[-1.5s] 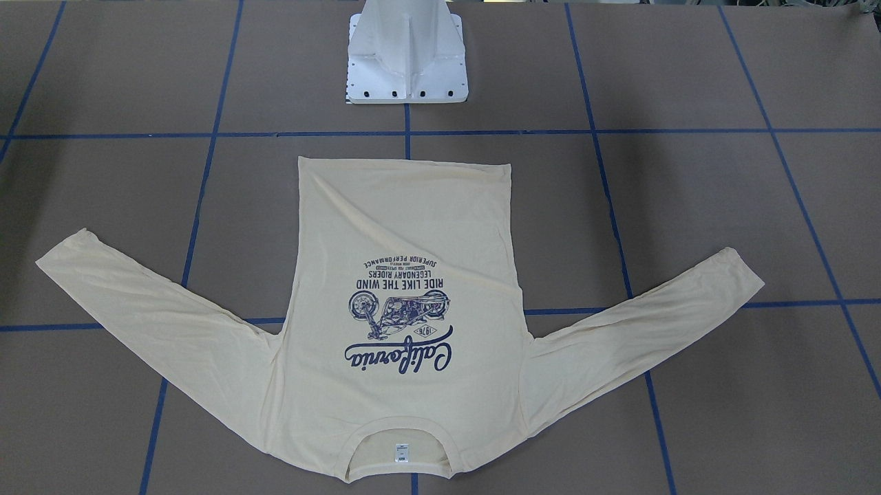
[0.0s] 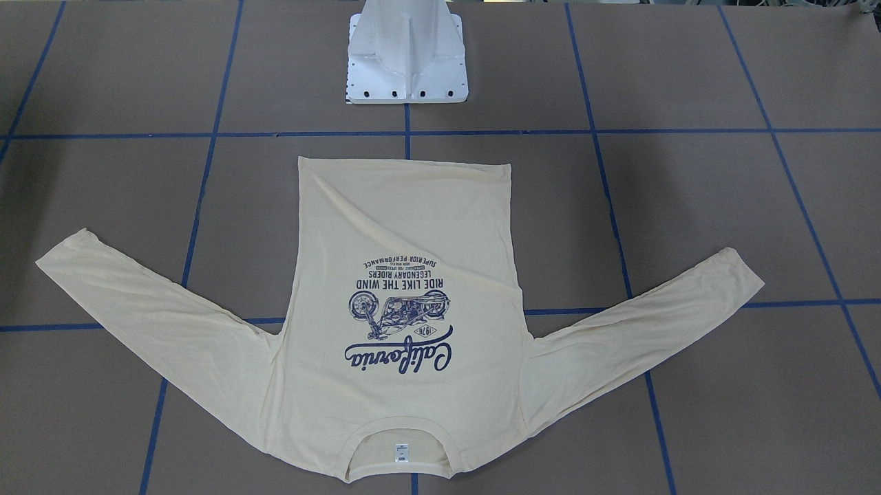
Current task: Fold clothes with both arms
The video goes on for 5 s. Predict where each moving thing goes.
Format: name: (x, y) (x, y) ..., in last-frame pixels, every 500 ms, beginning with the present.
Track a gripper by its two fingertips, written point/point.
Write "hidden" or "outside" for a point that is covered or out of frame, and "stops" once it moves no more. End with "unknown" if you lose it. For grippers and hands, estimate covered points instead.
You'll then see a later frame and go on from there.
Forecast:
robot's right gripper: outside outside (26, 252)/outside (71, 256)/(25, 260) (84, 253)/(39, 257) (83, 251)/(38, 254) (79, 253)/(44, 255) (79, 254)/(53, 256) (74, 256)/(61, 257) (67, 257)/(65, 257) (91, 250)/(89, 250)

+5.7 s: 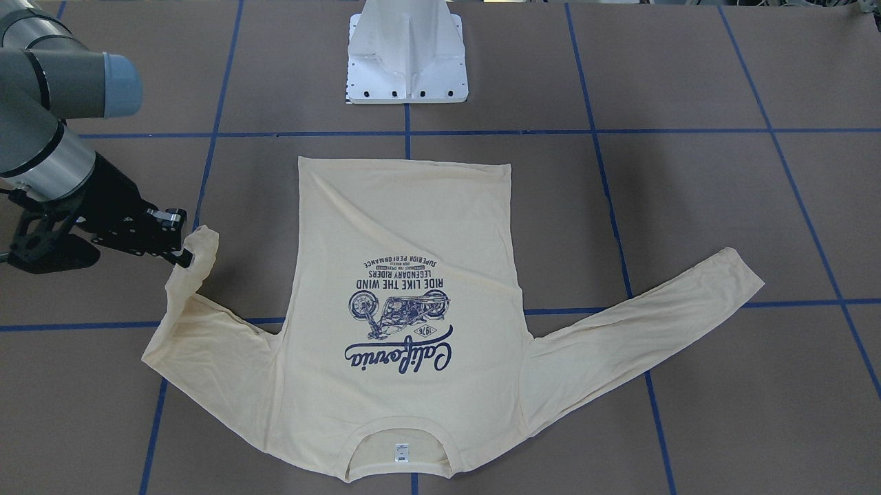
cream long-sleeve printed shirt: (410, 327) (415, 327) (422, 327) (426, 328) (429, 328) stops
robot's left gripper: outside outside outside outside outside outside outside outside outside outside outside/(859, 242)
robot's right gripper: (187, 263)/(186, 263) (236, 258)/(235, 258) (280, 245)/(278, 246) (316, 257)/(314, 257) (366, 292)/(364, 293) (413, 308)/(411, 309) (445, 317)/(443, 317) (461, 317)/(459, 318) (474, 314)/(472, 314) (500, 313)/(459, 317) (501, 313)/(443, 315)

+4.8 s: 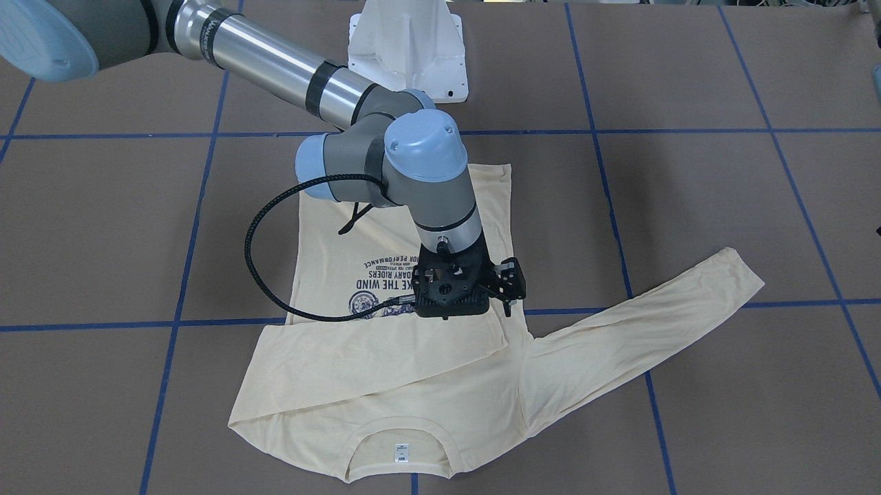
robot's left gripper: outside (843, 254)/(798, 252) (786, 265)/(741, 266) (775, 273)/(732, 275) (762, 272)/(722, 274) (759, 272)/(723, 274) (758, 272)/(725, 273) (753, 273)/(728, 274) (739, 273)/(737, 273) (726, 262)/(725, 262) (727, 261)/(727, 261)
robot's right gripper: (507, 315)/(449, 318) (482, 306)/(424, 307) (470, 303)/(411, 305) (460, 305)/(402, 306) (458, 307)/(400, 308) (457, 307)/(399, 308) (457, 307)/(399, 308) (457, 308)/(399, 309) (455, 309)/(397, 309) (421, 301)/(365, 302) (337, 292)/(282, 292)

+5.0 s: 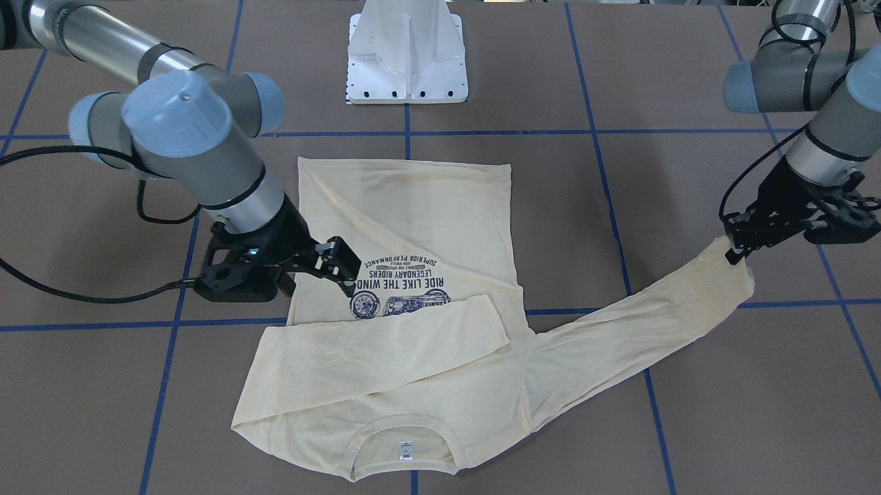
cream long-sleeve printed shirt: (436, 330) (430, 329) (423, 328) (417, 327) (412, 327) (406, 326) stops
robot's left gripper: (729, 261)/(728, 261) (678, 262)/(677, 262) (607, 245)/(606, 245) (539, 203)/(538, 203) (485, 174)/(484, 174) (454, 186)/(453, 186) (413, 221)/(412, 221) (378, 231)/(377, 231) (361, 250)/(360, 250) (337, 263)/(337, 263) (326, 246)/(326, 246)
robot's right gripper: (342, 293)/(287, 292) (220, 264)/(163, 265) (151, 253)/(92, 258) (141, 256)/(81, 260) (138, 260)/(79, 263) (137, 262)/(78, 265) (135, 265)/(77, 267) (136, 269)/(77, 271) (137, 270)/(78, 272) (137, 272)/(78, 273) (141, 281)/(82, 282)

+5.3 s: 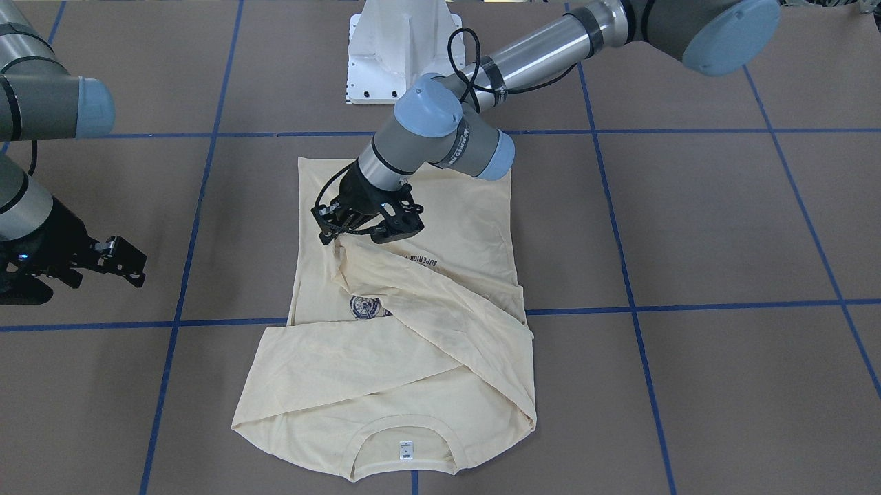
robot's left gripper: (324, 241)/(324, 241) (331, 233)/(322, 234) (395, 207)/(354, 207) (459, 182)/(419, 175) (502, 183)/(468, 172) stops
robot's right gripper: (141, 282)/(82, 283) (141, 283)/(83, 284) (157, 273)/(101, 275) (239, 235)/(190, 238) (303, 203)/(263, 205) (333, 180)/(296, 180) (323, 175)/(286, 174) (322, 173)/(288, 172) (324, 172)/(292, 171) (323, 173)/(303, 171) (322, 170)/(301, 169)

